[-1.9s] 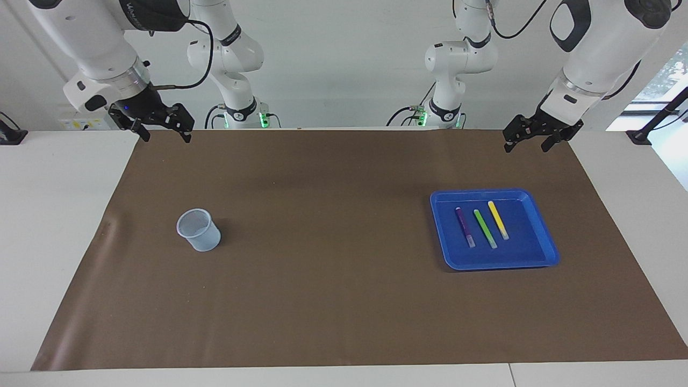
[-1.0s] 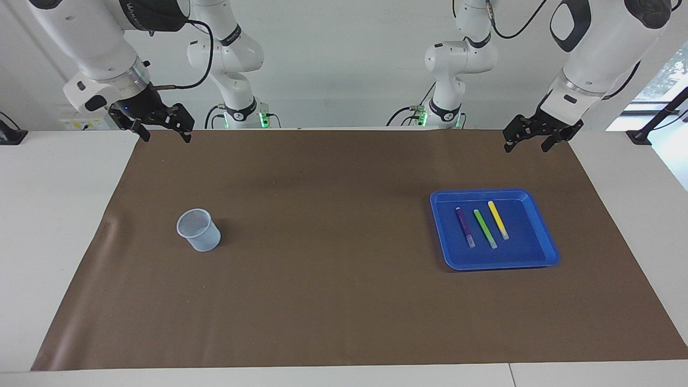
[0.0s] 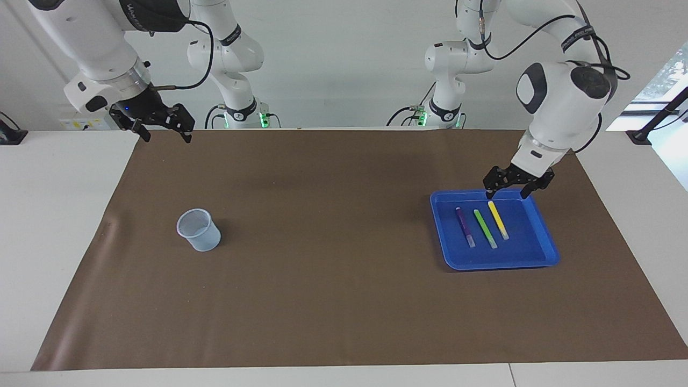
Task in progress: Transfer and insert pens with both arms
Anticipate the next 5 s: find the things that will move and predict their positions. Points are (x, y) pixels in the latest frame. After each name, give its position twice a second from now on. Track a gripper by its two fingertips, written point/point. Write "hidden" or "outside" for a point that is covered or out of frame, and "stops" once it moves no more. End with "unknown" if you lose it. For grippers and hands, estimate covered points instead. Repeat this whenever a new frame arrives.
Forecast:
purple pen: (466, 227) (466, 227) (466, 227) (466, 227) (471, 220) (450, 211) (388, 201) (336, 191) (310, 178) (299, 173) (298, 173)
robot's left gripper: (490, 198)/(522, 197) (465, 230)/(494, 230) (453, 234)/(479, 235) (463, 235)/(470, 234) (468, 231)/(473, 231) (460, 220)/(465, 218) (386, 207)/(389, 204) (341, 200)/(342, 196) (315, 186)/(316, 183) (305, 181)/(307, 178) (303, 181)/(304, 177)
robot's right gripper: (149, 139)/(187, 140) (150, 139)/(188, 140) (150, 139)/(188, 140) (156, 140)/(193, 140) (165, 140)/(200, 138) (191, 139)/(221, 133) (217, 140)/(238, 130) (250, 149)/(265, 139) (270, 164)/(279, 158) (280, 168)/(286, 164) (280, 168)/(286, 164)

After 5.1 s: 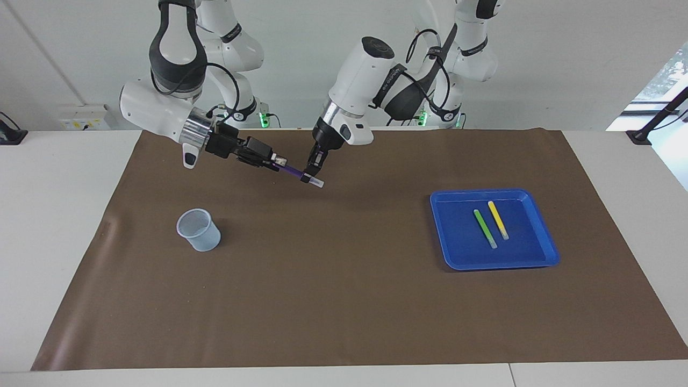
purple pen: (298, 173) (299, 174) (299, 174) (280, 172) (229, 186) (189, 204) (195, 218) (196, 223) stops
green pen: (485, 229) (485, 229) (485, 229) (485, 229) (485, 229) (485, 229) (485, 229) (485, 229) (485, 229) (484, 225) (479, 212)
robot's left gripper: (303, 181)/(305, 178) (304, 182)/(305, 178) (304, 182)/(305, 178) (307, 190)/(315, 177) (347, 204)/(366, 189) (412, 217)/(439, 212) (462, 222)/(491, 220) (472, 229)/(499, 227) (472, 232)/(490, 231) (481, 231)/(486, 230) (478, 214)/(483, 214)
robot's right gripper: (280, 168)/(286, 164) (284, 168)/(286, 166) (284, 168)/(286, 166) (274, 164)/(278, 162) (208, 183)/(215, 180) (175, 195)/(182, 192) (184, 208)/(192, 205) (184, 214)/(191, 211) (183, 217)/(197, 211) (172, 213)/(205, 199) (220, 197)/(249, 182)

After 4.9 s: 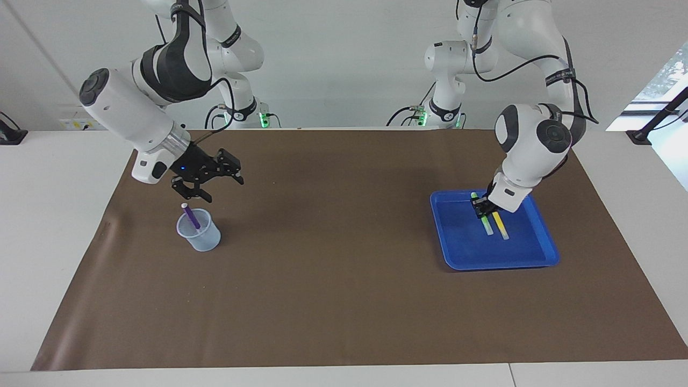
green pen: (483, 214) (447, 197) (382, 193) (346, 189) (330, 187) (330, 187) (330, 187) (329, 186) (290, 184) (222, 188) (200, 207)
robot's left gripper: (479, 217)/(484, 216) (444, 200)/(449, 198) (380, 198)/(383, 194) (347, 194)/(348, 190) (332, 191)/(332, 187) (331, 191)/(332, 187) (331, 192)/(332, 188) (331, 194)/(333, 184) (358, 203)/(370, 184) (429, 213)/(451, 203) (480, 219)/(507, 216)
robot's right gripper: (213, 199)/(242, 183) (267, 182)/(289, 172) (293, 181)/(310, 176) (303, 180)/(315, 176) (308, 177)/(318, 174) (313, 178)/(319, 176) (315, 178)/(317, 178) (315, 178)/(317, 177) (284, 177)/(288, 175) (209, 178)/(216, 175) (182, 199)/(189, 196)

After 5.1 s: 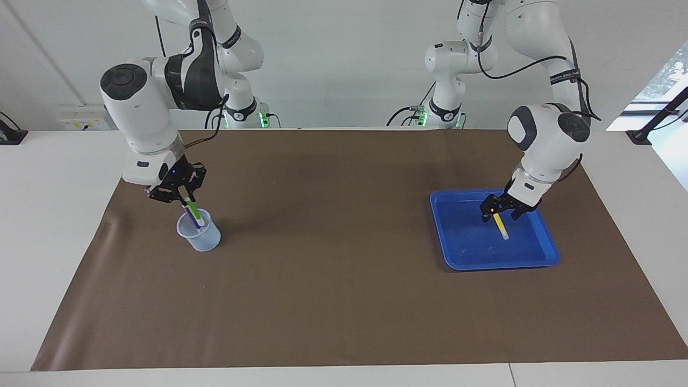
yellow pen: (498, 220) (498, 220) (497, 220) (486, 216) (458, 206) (390, 202) (350, 197) (332, 192) (322, 189) stops
robot's left gripper: (485, 221)/(513, 219) (483, 223)/(509, 222) (493, 223)/(503, 223) (492, 220)/(497, 220) (458, 209)/(462, 208) (388, 207)/(391, 204) (350, 202)/(351, 199) (333, 197)/(334, 194) (322, 192)/(323, 189) stops
robot's right gripper: (184, 203)/(191, 200) (188, 202)/(194, 199) (182, 206)/(194, 199) (181, 202)/(209, 186) (242, 182)/(273, 166) (281, 176)/(302, 167) (300, 180)/(313, 172) (302, 182)/(314, 175) (305, 182)/(313, 179) stops

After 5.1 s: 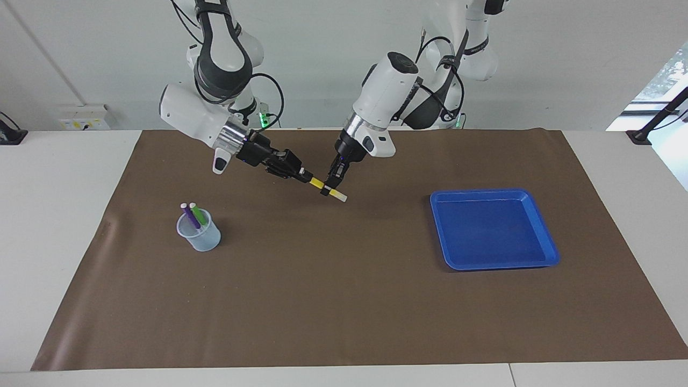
yellow pen: (323, 187) (261, 184) (210, 199) (199, 209) (193, 217) (192, 221) (195, 225) (199, 228) (200, 232) stops
robot's left gripper: (323, 194)/(325, 189) (362, 206)/(378, 190) (421, 208)/(446, 199) (481, 194)/(509, 192) (503, 178)/(534, 176) (510, 159)/(543, 159) (510, 155)/(543, 154) stops
robot's right gripper: (308, 180)/(311, 178) (244, 178)/(250, 176) (193, 194)/(201, 191) (182, 207)/(190, 203) (184, 208)/(191, 204) (181, 215)/(187, 212) (186, 218)/(192, 215) (188, 219)/(198, 215) (174, 219)/(203, 205) (158, 185)/(196, 171) (150, 145)/(190, 137)

